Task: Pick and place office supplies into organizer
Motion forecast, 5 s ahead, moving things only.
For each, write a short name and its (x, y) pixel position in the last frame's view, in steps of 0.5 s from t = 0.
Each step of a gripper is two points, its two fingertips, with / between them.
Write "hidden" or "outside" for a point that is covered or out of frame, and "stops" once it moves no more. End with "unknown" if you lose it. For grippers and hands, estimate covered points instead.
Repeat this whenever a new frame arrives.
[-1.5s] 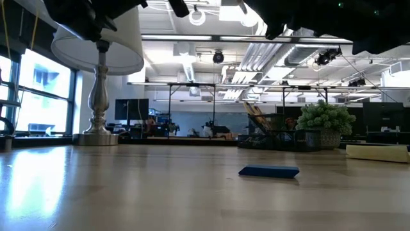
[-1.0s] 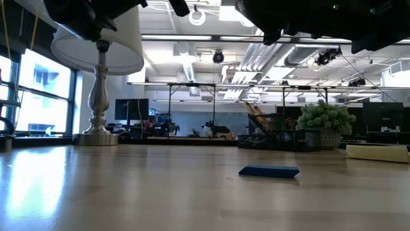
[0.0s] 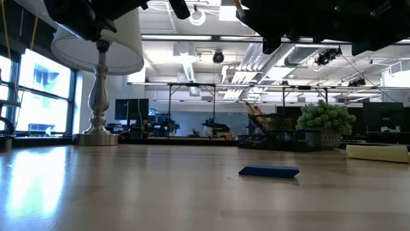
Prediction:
orange pencil: (238, 3) (240, 4) (243, 5) (252, 19) (260, 59) (254, 90) (251, 92) (252, 87) (254, 83) (253, 85) (252, 87)
robot's left gripper: outside outside outside (221, 1)/(221, 1) (206, 35)/(206, 35) (211, 27)/(211, 27) (224, 42)/(226, 53) (242, 59)/(239, 78) (242, 75)/(240, 90) (245, 82)/(244, 87) (242, 90)/(242, 92)
robot's right gripper: (241, 3)/(236, 14) (222, 10)/(220, 17) (225, 26)/(225, 26) (248, 41)/(248, 41) (285, 90)/(285, 90) (282, 124)/(282, 124) (286, 122)/(285, 122) (293, 117)/(293, 118) (295, 110)/(295, 111) (301, 109)/(301, 109) (302, 108)/(301, 109)

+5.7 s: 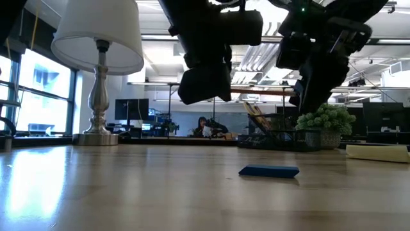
orange pencil: (247, 92) (249, 84) (251, 61) (251, 26) (246, 16) (247, 15) (246, 18) (242, 27) (238, 43) (250, 61) (266, 84)
robot's left gripper: (229, 98)/(229, 98) (228, 97)/(228, 97) (260, 73)/(260, 73) (263, 21)/(263, 21) (263, 10)/(263, 10) (263, 9)/(263, 8) (263, 9)/(263, 9) (261, 30)/(261, 27) (236, 45)/(242, 36) (233, 52)/(243, 38) (230, 56)/(241, 43)
robot's right gripper: (307, 107)/(304, 112) (331, 69)/(323, 78) (313, 19)/(305, 27) outside outside outside outside outside (253, 17)/(253, 17) (253, 42)/(253, 42) (265, 67)/(266, 67)

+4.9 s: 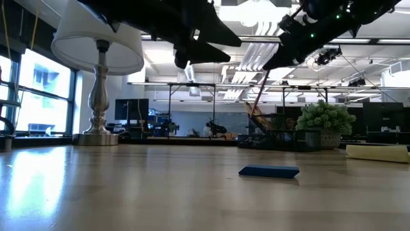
orange pencil: (265, 81) (271, 96) (278, 110) (278, 119) stops
blue eraser: (269, 171) (269, 171) (269, 171) (269, 171) (269, 171) (269, 171) (269, 171) (269, 171) (269, 171) (269, 171) (278, 144)
robot's left gripper: (230, 56)/(241, 43) (230, 57)/(241, 44) (230, 57)/(241, 44) (229, 60)/(240, 48) (231, 59)/(241, 45) (240, 41)/(240, 21) (247, 43)/(249, 24) (275, 107)/(277, 102) (267, 156)/(272, 168) (268, 167)/(273, 176) (269, 170)/(270, 173)
robot's right gripper: (264, 69)/(264, 69) (277, 69)/(278, 69) (274, 98)/(275, 98) (271, 105)/(273, 105) (282, 50)/(285, 53) (308, 48)/(304, 55) (323, 63)/(313, 73) (350, 72)/(335, 79) (347, 75)/(333, 81) stops

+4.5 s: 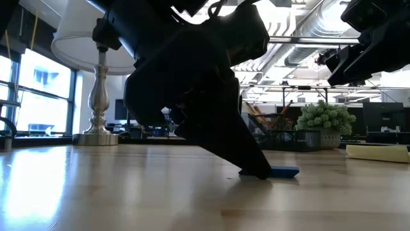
blue eraser: (269, 171) (278, 144) (286, 116) (290, 87) (278, 55) (287, 37) (293, 30) (290, 39) (281, 62) (272, 85) (264, 107)
robot's left gripper: (268, 167)/(273, 176) (269, 170)/(270, 173) (280, 132)/(282, 134) (273, 96)/(275, 97) (273, 57)/(275, 55) (283, 40)/(286, 35) (287, 35)/(289, 30) (287, 35)/(290, 30) (276, 49)/(279, 46) (250, 47)/(259, 41) (214, 69)/(222, 67)
robot's right gripper: (345, 76)/(331, 82) (345, 76)/(331, 82) (344, 47)/(328, 57) (369, 49)/(346, 57) (347, 19)/(328, 20) (320, 46)/(307, 35) (303, 34)/(293, 23) (303, 33)/(299, 29) (290, 47)/(290, 47) (280, 80)/(280, 80) (267, 107)/(267, 106)

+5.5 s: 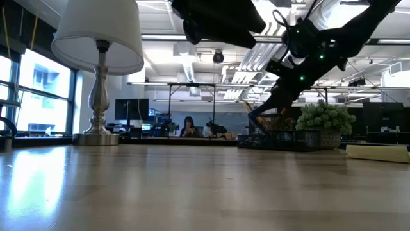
blue eraser: (260, 110) (263, 134) stops
robot's left gripper: (257, 47)/(266, 37) (259, 50)/(267, 39) (258, 51)/(266, 40) (256, 53)/(264, 42) (243, 30)/(247, 21) (231, 6)/outside (198, 11)/outside (196, 15)/outside (197, 6)/outside (197, 9)/outside (193, 6)/outside
robot's right gripper: (262, 110)/(262, 110) (262, 111)/(265, 109) (268, 119)/(270, 116) (293, 123)/(293, 121) (270, 111)/(270, 109) (270, 130)/(270, 129) (264, 131)/(264, 131) (263, 117)/(263, 117) (323, 105)/(323, 105) (360, 125)/(361, 126) (380, 144)/(381, 142)

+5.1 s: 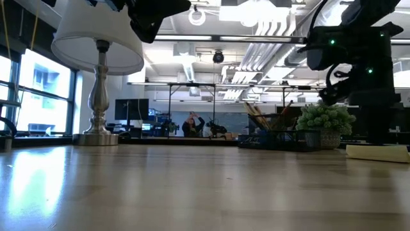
yellow sticky note pad: (377, 153) (374, 153) (370, 154) (368, 155) (368, 155) (368, 156) (368, 155) (368, 154) (369, 153) (361, 146) (339, 122)
robot's right gripper: (380, 147)/(381, 145) (349, 148)/(350, 151) (370, 149)/(367, 152) (363, 149)/(358, 148) (369, 149)/(368, 149) (365, 148)/(358, 146) (372, 161)/(363, 156) (367, 137)/(366, 137) (404, 153)/(384, 145) (388, 151)/(385, 150) (353, 121)/(353, 121)

